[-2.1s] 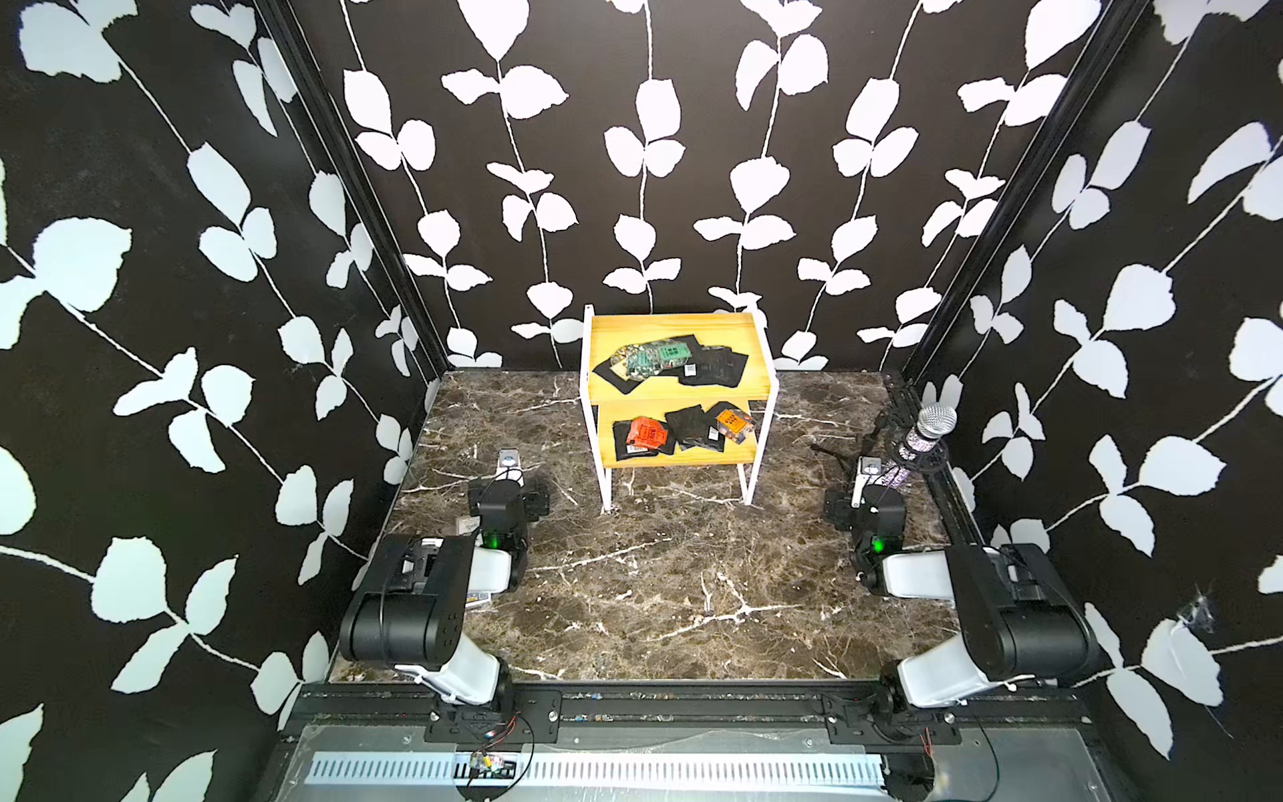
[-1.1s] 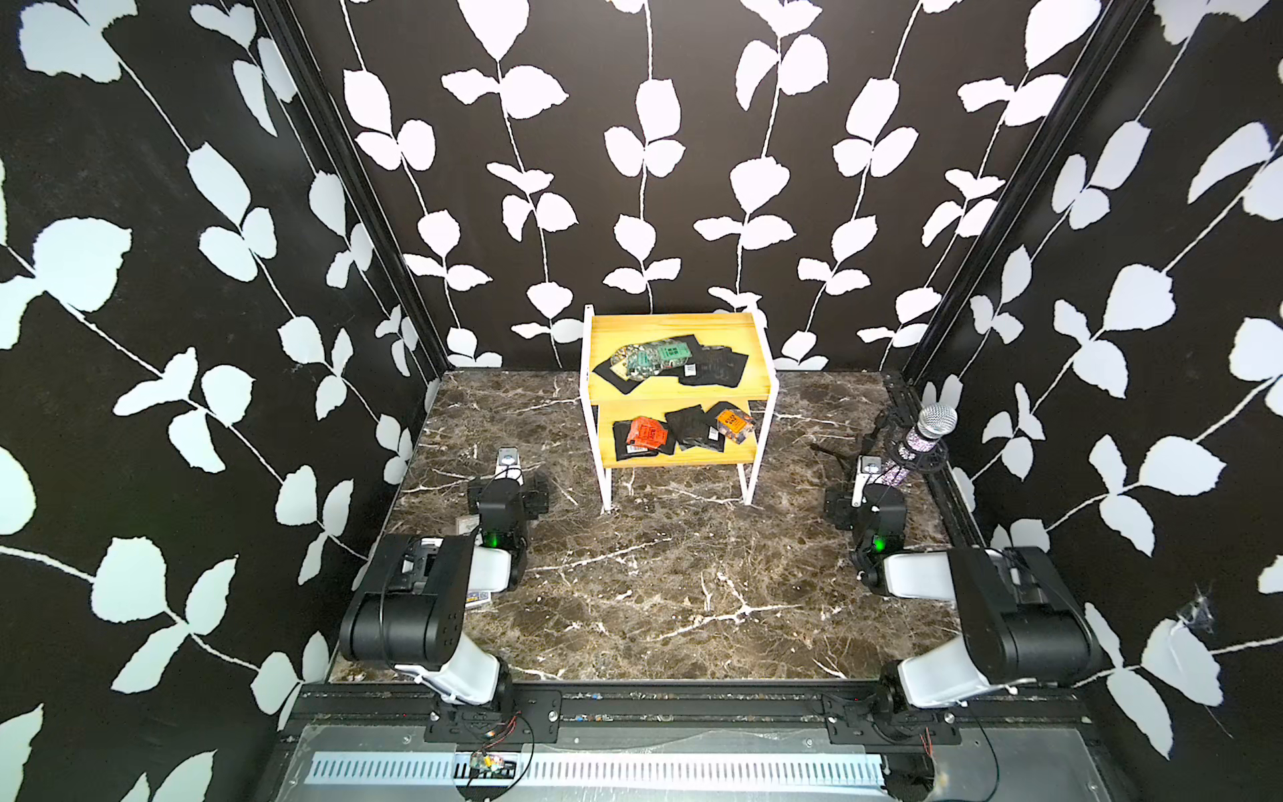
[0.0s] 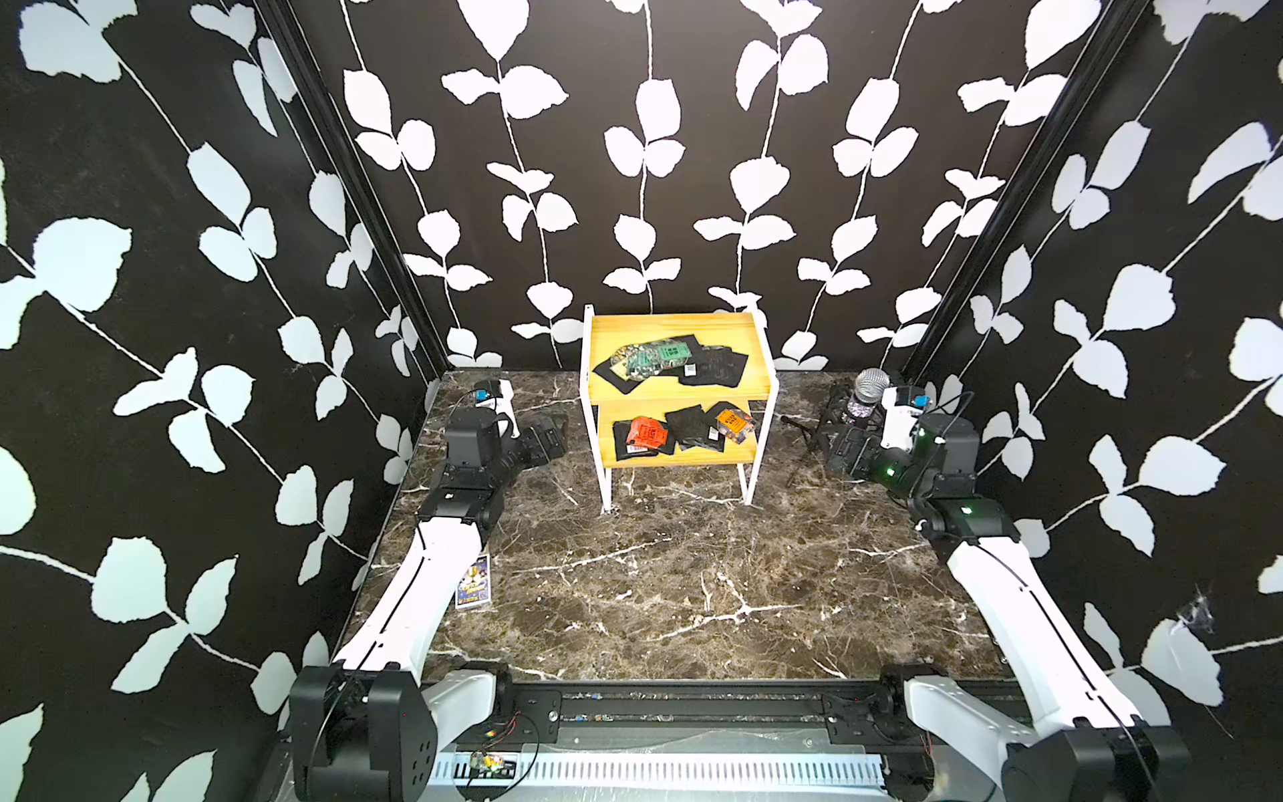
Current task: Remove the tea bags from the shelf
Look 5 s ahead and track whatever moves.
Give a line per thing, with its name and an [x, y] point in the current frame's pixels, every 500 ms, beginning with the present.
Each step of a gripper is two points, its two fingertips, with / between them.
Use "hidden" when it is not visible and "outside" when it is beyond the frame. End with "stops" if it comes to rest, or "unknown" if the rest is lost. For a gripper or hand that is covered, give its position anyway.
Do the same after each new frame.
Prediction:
black tea bag with green label: [676, 353] [676, 353] [676, 353] [676, 353] [676, 353] [675, 352] [673, 351] [672, 351] [682, 351] [719, 352] [726, 357]
robot's left gripper: [526, 431]/[565, 419] [548, 425]/[583, 418] [544, 402]/[576, 393] [551, 384]/[579, 375] [569, 384]/[594, 375] stops
robot's right gripper: [820, 429]/[859, 442] [836, 442]/[874, 453] [823, 402]/[851, 406] [754, 352]/[776, 353] [716, 359]/[736, 361] [712, 360]/[733, 363] [709, 367]/[725, 368] [720, 365]/[720, 365] [725, 349]/[725, 349] [731, 330]/[731, 330] [725, 325]/[734, 326]

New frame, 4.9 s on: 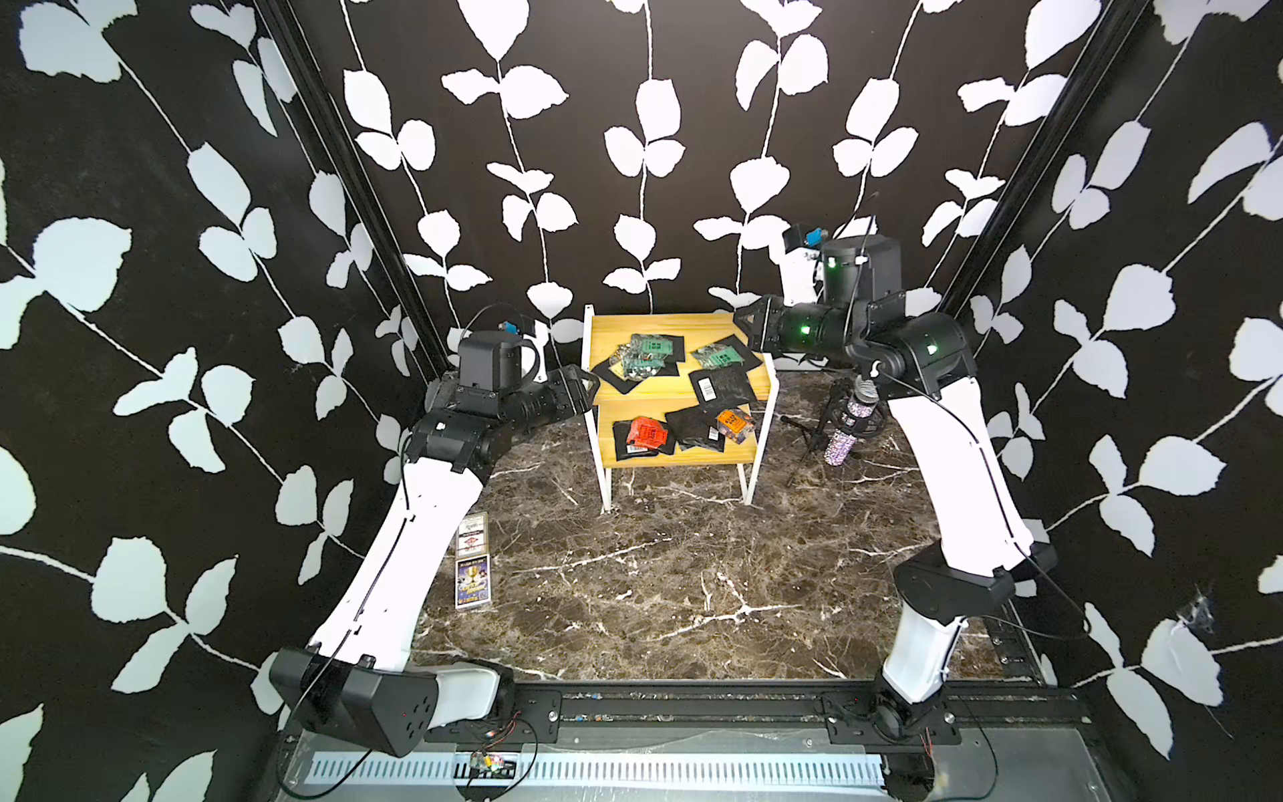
black tea bag with white label: [722, 385] [722, 385] [722, 385] hidden hidden hidden hidden hidden hidden [773, 393] [805, 474]
robot's left gripper: [573, 390]/[598, 382] [573, 391]/[599, 382] [574, 394]/[600, 385] [574, 395]/[601, 386] [575, 396]/[601, 387] [575, 396]/[601, 387] [575, 397]/[601, 388] [575, 397]/[601, 388] [574, 396]/[601, 387] [576, 396]/[607, 387] [570, 421]/[604, 415]
robot's right gripper: [732, 317]/[733, 317] [714, 372]/[742, 368] [691, 409]/[728, 381] [690, 412]/[722, 374] [691, 412]/[717, 378] [700, 403]/[711, 388] [706, 394]/[706, 394] [714, 386]/[714, 386] [726, 368]/[726, 368] [774, 376]/[774, 376] [815, 461]/[815, 461]

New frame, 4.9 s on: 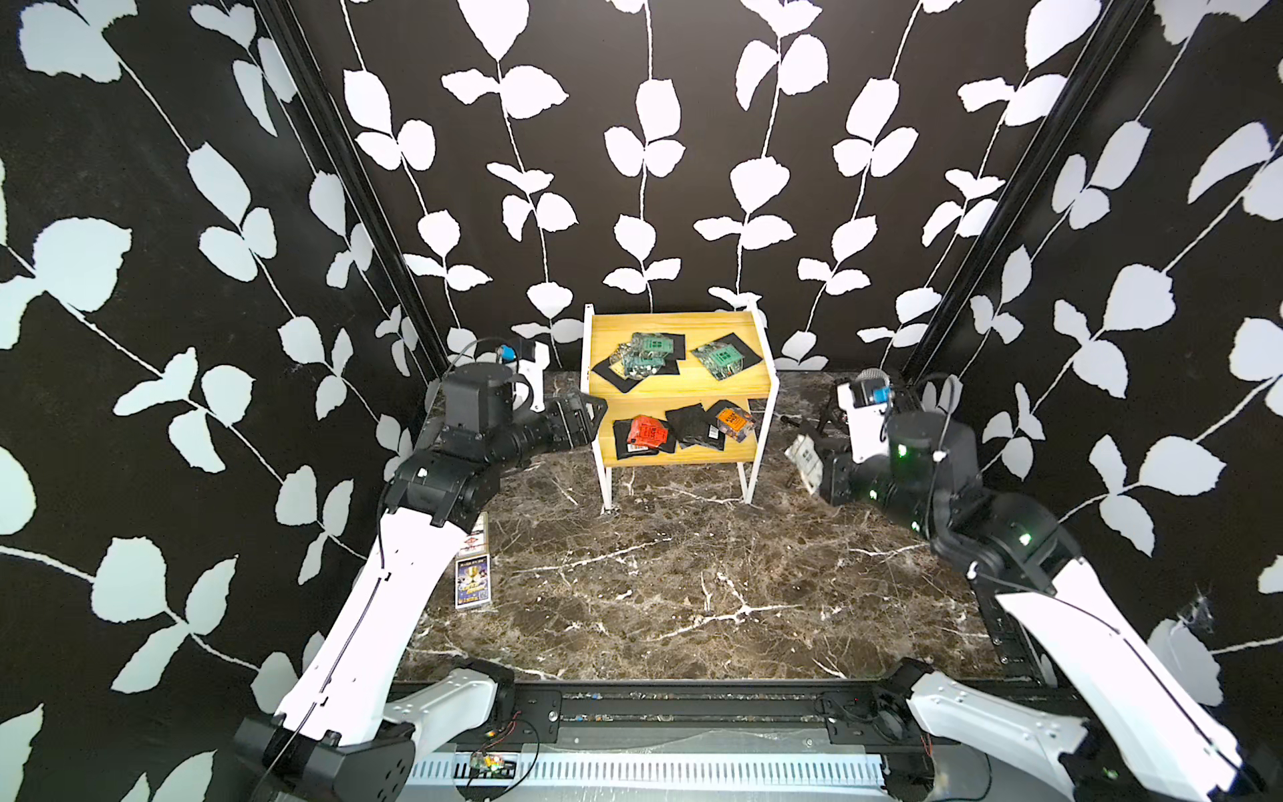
black tea bag with white label: [806, 463] [804, 516] [792, 535] [802, 539] [812, 553] [822, 557] [816, 557] [812, 555] [815, 557] [824, 562] [824, 564]
robot's left gripper: [571, 410]/[605, 404] [572, 460]/[605, 454] [592, 473]/[625, 470] [593, 476]/[626, 472] [593, 476]/[626, 473] [594, 477]/[626, 473] [595, 477]/[627, 474] [595, 477]/[627, 473] [597, 475]/[628, 472] [601, 477]/[632, 474] [606, 468]/[636, 465]
robot's right gripper: [814, 443]/[814, 443] [815, 500]/[815, 500] [805, 521]/[805, 521] [816, 522]/[827, 530] [817, 535]/[843, 551] [818, 542]/[853, 559] [809, 553]/[847, 561] [798, 556]/[841, 552] [775, 545]/[817, 542] [773, 519]/[821, 516] [765, 509]/[805, 506]

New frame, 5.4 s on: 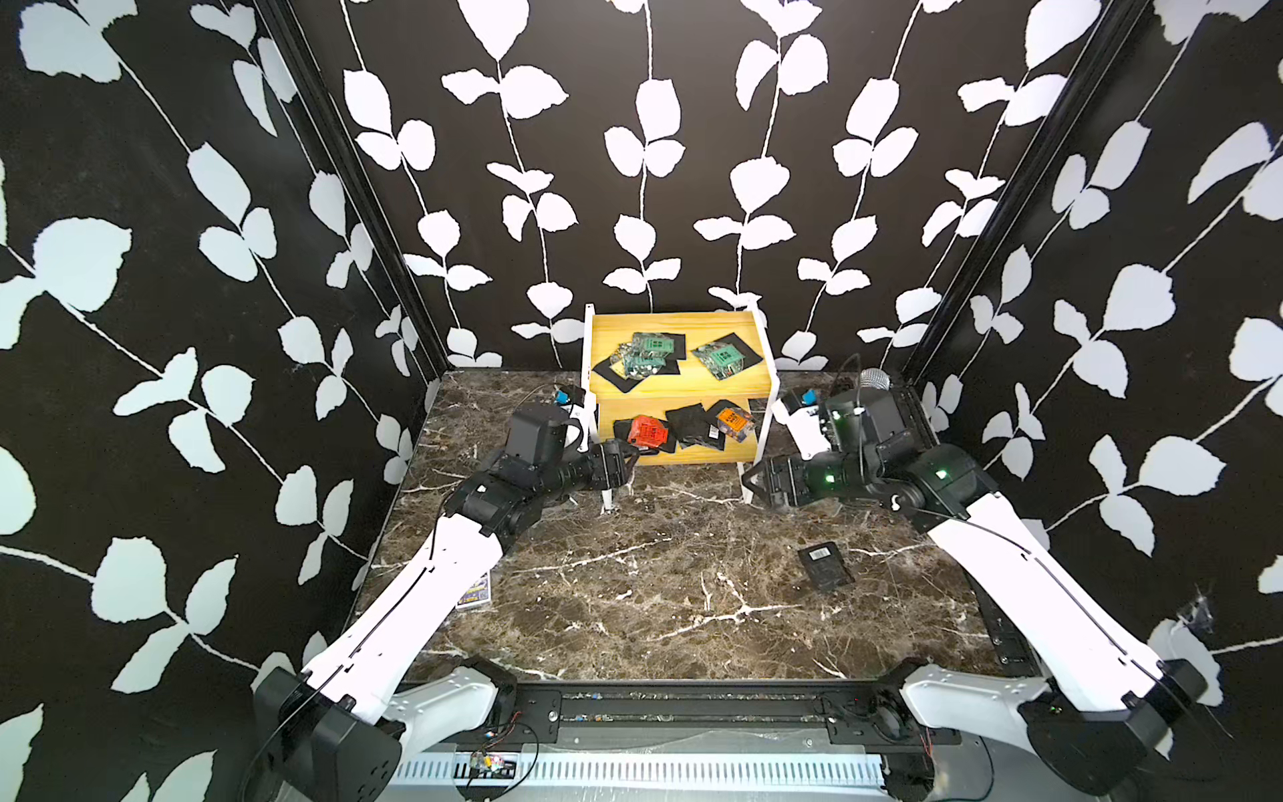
black tea bag with green label: [726, 357] [726, 357] [726, 357] hidden hidden hidden hidden hidden [722, 373] [737, 394] [766, 468]
robot's right gripper: [741, 479]/[776, 471] [716, 437]/[742, 428] [711, 370]/[747, 356] [701, 362]/[739, 346] [700, 366]/[738, 350] [695, 363]/[726, 354] [707, 363]/[721, 360] [710, 365]/[711, 364] [707, 379]/[708, 378] [729, 401]/[730, 401] [759, 465]/[760, 465]

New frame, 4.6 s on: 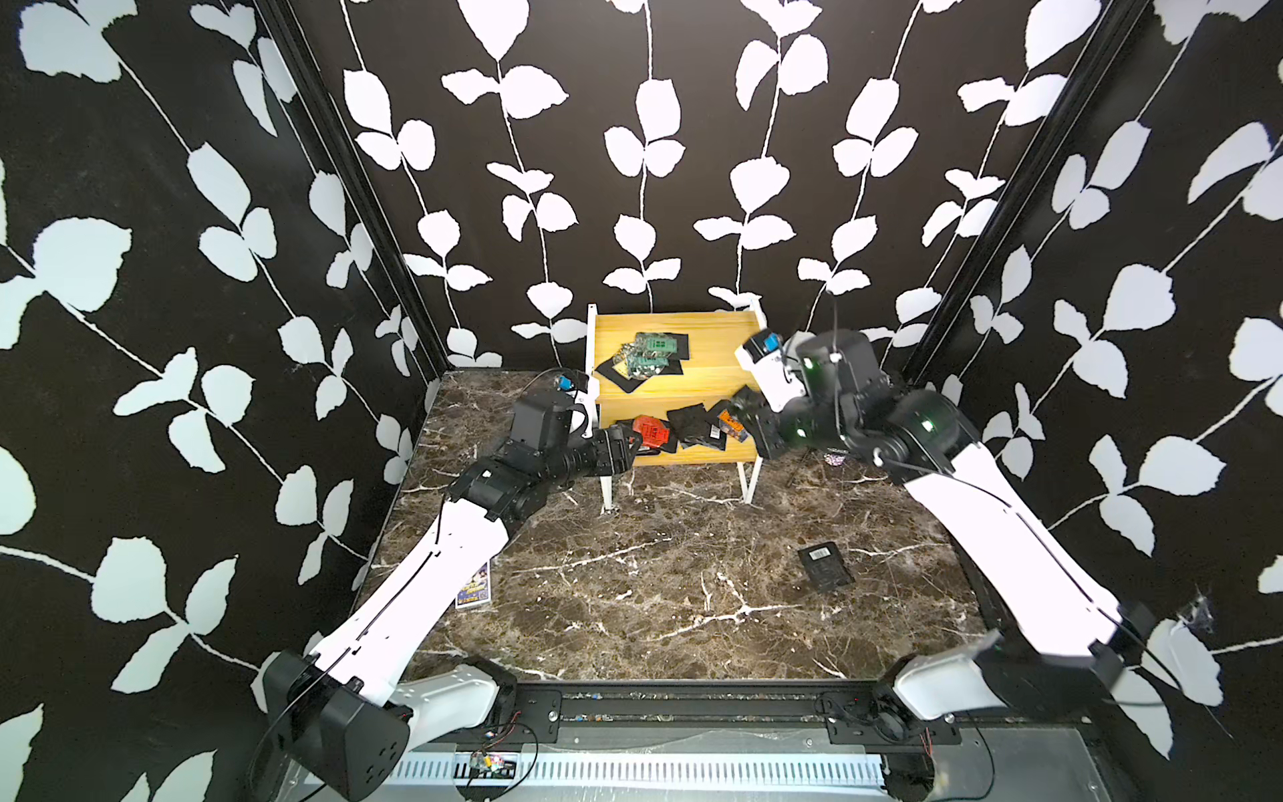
black tea bag with green label: [744, 403] [774, 491] [780, 533] [782, 567] stops
robot's left gripper: [612, 442]/[642, 439] [624, 474]/[653, 475] [625, 477]/[655, 478] [625, 482]/[654, 484] [624, 486]/[653, 487] [624, 487]/[653, 488] [620, 480]/[650, 481] [607, 457]/[638, 459] [604, 416]/[638, 418] [623, 358]/[659, 358] [638, 334]/[671, 332]
robot's right gripper: [738, 416]/[739, 415] [763, 491]/[764, 491] [776, 541]/[776, 541] [778, 558]/[779, 558] [760, 561]/[778, 561] [764, 559]/[774, 559] [750, 542]/[766, 540] [724, 492]/[744, 486] [725, 438]/[746, 433] [760, 395]/[783, 397] [757, 385]/[778, 388]

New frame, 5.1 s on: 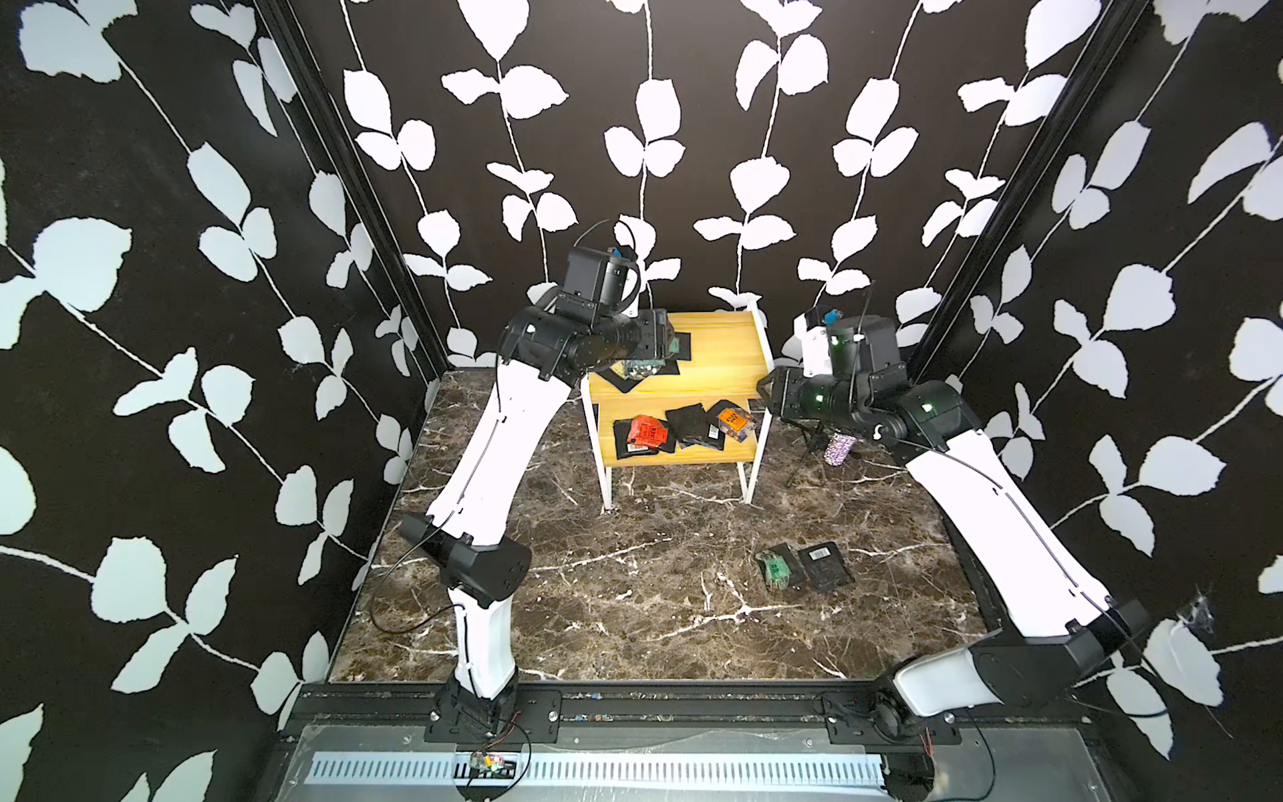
robot's left gripper: [639, 333]/[672, 332] [646, 334]/[682, 336] [651, 335]/[688, 344] [654, 338]/[688, 350] [668, 341]/[685, 348] [680, 343]/[681, 343] [674, 337]/[690, 343] [651, 325]/[688, 336] [658, 332]/[691, 341] [666, 335]/[681, 339] [674, 334]/[678, 335]

